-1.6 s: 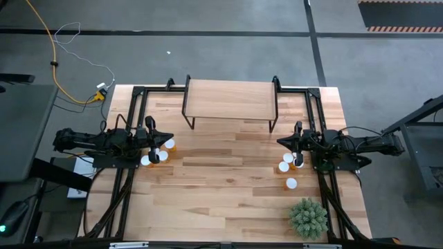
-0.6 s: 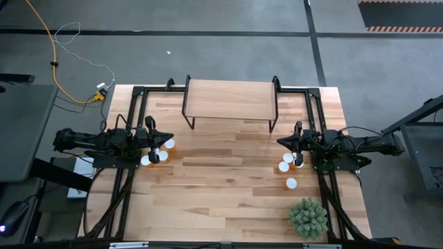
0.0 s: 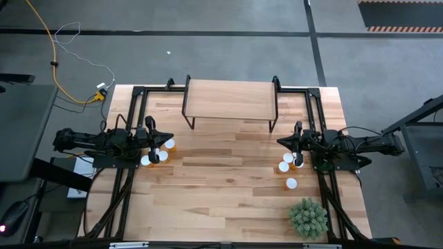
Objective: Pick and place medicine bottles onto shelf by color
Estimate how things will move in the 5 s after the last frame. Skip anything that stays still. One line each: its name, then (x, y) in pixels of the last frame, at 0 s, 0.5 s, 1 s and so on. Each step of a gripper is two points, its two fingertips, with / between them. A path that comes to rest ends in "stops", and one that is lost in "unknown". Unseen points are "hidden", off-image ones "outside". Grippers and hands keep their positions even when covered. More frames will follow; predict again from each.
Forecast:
robot's right gripper: (276, 141)/(276, 141) (276, 141)/(276, 141) (276, 141)/(276, 141) (276, 141)/(276, 141) (291, 131)/(291, 131) (279, 132)/(280, 130) (298, 151)/(309, 147) (292, 151)/(304, 151) (293, 150)/(305, 150) (294, 153)/(306, 152) (294, 154)/(306, 153)

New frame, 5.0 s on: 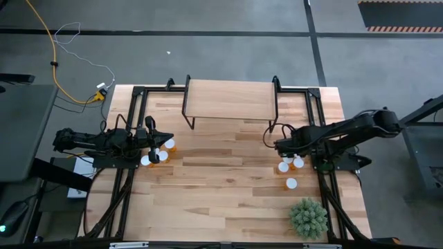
orange pill bottle with white cap: (296, 154) (293, 154) (287, 153) (270, 143) hidden hidden hidden hidden (264, 89) stops
robot's right gripper: (294, 154)/(306, 153) (295, 153)/(306, 152) (297, 152)/(306, 150) (273, 141)/(280, 137) (256, 111)/(261, 103) (261, 90)/(267, 84) (261, 87)/(269, 84) (263, 86)/(271, 84) (262, 87)/(270, 84) (261, 88)/(272, 83) (264, 85)/(275, 78)

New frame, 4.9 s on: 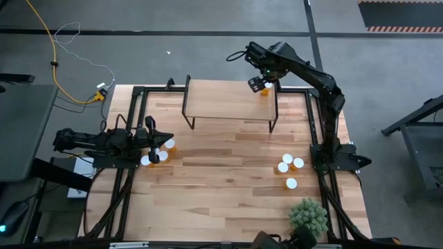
robot's left gripper: (174, 136)/(174, 136) (174, 136)/(174, 136) (174, 136)/(174, 136) (173, 134)/(173, 134) (174, 127)/(175, 132) (176, 130)/(182, 137) (169, 136)/(175, 141) (169, 139)/(175, 144) stops
robot's right gripper: (263, 87)/(274, 80) (267, 89)/(277, 79) (263, 135)/(269, 122) (249, 146)/(251, 133) stops

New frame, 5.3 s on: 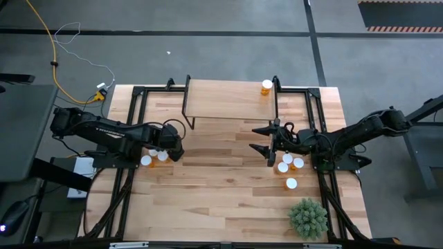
orange pill bottle with white cap: hidden hidden (186, 140) hidden hidden hidden (198, 87) stops
robot's left gripper: (169, 141)/(176, 147) (178, 144)/(182, 151) (189, 112)/(194, 120) (200, 82)/(205, 89) (196, 77)/(202, 82) (196, 79)/(203, 84) (195, 76)/(204, 84) (197, 63)/(206, 71) (196, 113)/(198, 126) (187, 126)/(187, 139) (187, 126)/(188, 140)
robot's right gripper: (249, 144)/(252, 131) (249, 144)/(252, 131) (249, 144)/(252, 131) (249, 144)/(252, 131) (249, 144)/(252, 131) (249, 144)/(252, 131) (249, 144)/(252, 131) (249, 144)/(252, 131) (249, 145)/(251, 132) (253, 151)/(257, 139) (292, 165)/(300, 156)

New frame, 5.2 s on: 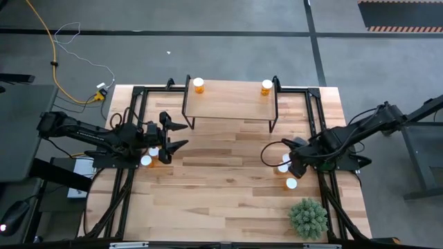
orange pill bottle with white cap: hidden hidden hidden hidden hidden (277, 144) hidden hidden hidden hidden (267, 97)
robot's right gripper: (295, 169)/(304, 160) (294, 168)/(304, 161) (292, 165)/(302, 158) (294, 168)/(302, 159) (295, 165)/(300, 159) (292, 158)/(297, 151) (261, 117)/(266, 108) (266, 101)/(271, 94) (266, 101)/(272, 95) (265, 97)/(272, 92) (265, 99)/(275, 92)

